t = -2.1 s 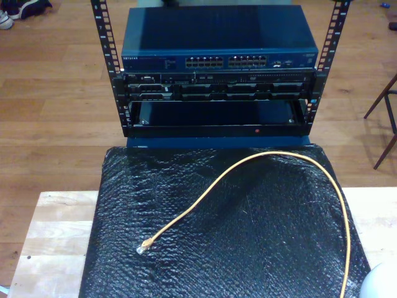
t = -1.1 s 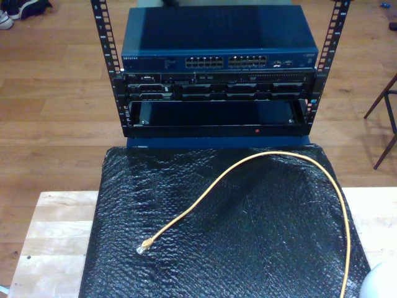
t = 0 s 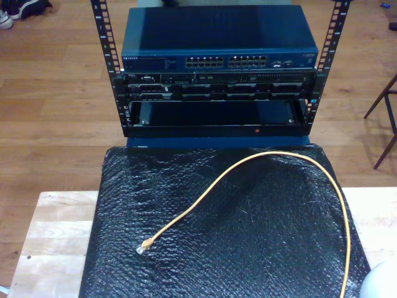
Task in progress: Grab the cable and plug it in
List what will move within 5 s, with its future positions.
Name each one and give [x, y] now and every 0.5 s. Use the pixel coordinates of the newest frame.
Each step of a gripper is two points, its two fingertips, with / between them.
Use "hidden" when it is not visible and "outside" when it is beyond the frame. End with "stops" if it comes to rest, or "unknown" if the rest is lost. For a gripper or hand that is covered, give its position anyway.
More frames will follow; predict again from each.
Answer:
robot's left gripper: outside outside outside outside outside outside outside outside outside [39, 291]/outside [38, 290]/outside
robot's right gripper: outside outside outside outside outside outside outside outside [358, 130]/[347, 95] [290, 139]/[277, 106] [234, 161]/[220, 128]

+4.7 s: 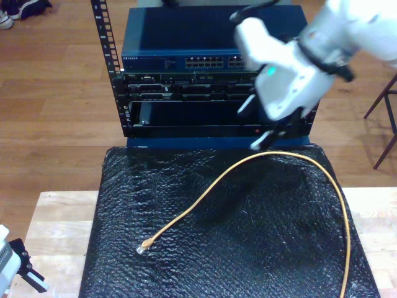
robot's left gripper: [38, 290]/outside [38, 291]/outside [47, 285]/outside stops
robot's right gripper: [262, 146]/[250, 112] [216, 176]/[201, 144] [191, 212]/[173, 180] [174, 240]/[154, 210] [167, 257]/[147, 226] [163, 254]/[144, 224] [168, 246]/[153, 221] [168, 246]/[154, 224] [161, 250]/[149, 232] [160, 248]/[149, 231] [159, 246]/[150, 232]

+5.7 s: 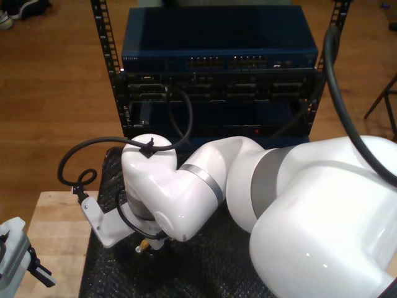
yellow ethernet cable: [273, 153] [283, 153] [295, 153] [329, 171] [351, 186] [346, 185] [342, 183] [338, 183] [335, 182] stops
robot's left gripper: [48, 285]/outside [47, 284]/outside [55, 265]/outside [108, 229]/[94, 268] [189, 192]/[178, 229] [231, 156]/[226, 191] [235, 131]/[233, 166] [231, 126]/[228, 162] [230, 119]/[229, 153] [226, 120]/[225, 148] [221, 123]/[220, 144]
robot's right gripper: [159, 240]/[154, 232] [159, 240]/[156, 236] [180, 209]/[178, 204] [224, 191]/[222, 185] [267, 177]/[267, 172] [283, 167]/[283, 162] [275, 143]/[275, 138] [262, 140]/[263, 135] [247, 145]/[248, 140] [246, 141]/[246, 136] [248, 139]/[248, 135]

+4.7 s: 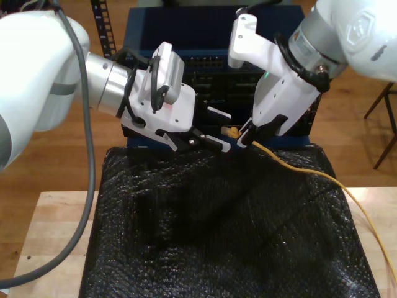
robot's left gripper: [224, 121]/[223, 146] [223, 126]/[222, 144] [228, 125]/[227, 142] [228, 127]/[227, 140] [228, 130]/[228, 138] [226, 129]/[225, 137] [224, 129]/[224, 136] [224, 129]/[224, 136] [224, 132]/[224, 136] [226, 131]/[226, 135] [221, 117]/[221, 121]
robot's right gripper: [247, 141]/[247, 136] [248, 140]/[249, 135] [247, 141]/[247, 136] [246, 140]/[246, 135] [246, 140]/[247, 135] [247, 140]/[248, 135] [247, 139]/[247, 135] [246, 139]/[247, 134] [246, 139]/[247, 134] [250, 137]/[254, 105] [261, 115]/[262, 69]

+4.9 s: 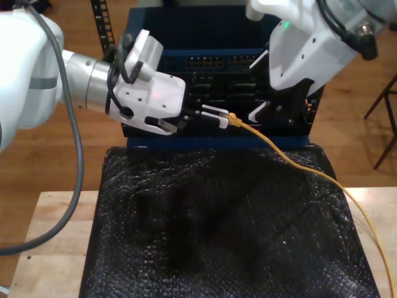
yellow ethernet cable: [330, 179] [327, 177] [325, 175] [322, 173] [318, 170] [316, 171] [315, 172] [313, 172] [312, 171] stops
robot's left gripper: [222, 120]/[222, 124] [221, 117]/[221, 120] [217, 117]/[216, 119] [211, 119]/[208, 119] [205, 111]/[202, 112] [201, 109]/[197, 110] [197, 107]/[192, 107] [193, 106]/[189, 106] [191, 103]/[186, 104] [189, 101]/[184, 101] [189, 101]/[184, 101]
robot's right gripper: [258, 116]/[259, 72] [279, 121]/[275, 65] [287, 115]/[286, 52] [241, 121]/[236, 53] [231, 124]/[224, 57] [229, 126]/[220, 60] [233, 125]/[223, 62] [220, 124]/[211, 63] [216, 116]/[209, 58] [207, 117]/[200, 68] [205, 107]/[200, 69]

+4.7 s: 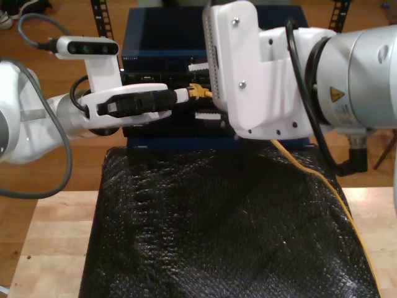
yellow ethernet cable: [310, 170] [311, 169] [312, 167] [312, 167] [312, 168] [313, 168] [316, 165] [315, 165] [310, 166] [324, 162] [371, 172]
robot's left gripper: [189, 100]/[183, 101] [189, 101]/[184, 101] [189, 101]/[184, 101] [189, 101]/[183, 101] [189, 101]/[184, 102] [189, 101]/[183, 101] [189, 101]/[183, 101] [192, 103]/[178, 103] [191, 97]/[152, 98] [168, 85]/[149, 90] [133, 122]/[129, 143]
robot's right gripper: [206, 112]/[200, 71] [205, 104]/[200, 71] [204, 101]/[201, 77] [203, 101]/[201, 78] [202, 101]/[200, 79] [202, 102]/[199, 81] [202, 97]/[201, 85] [202, 99]/[201, 90] [201, 97]/[200, 88] [204, 95]/[204, 87] [288, 106]/[289, 99]

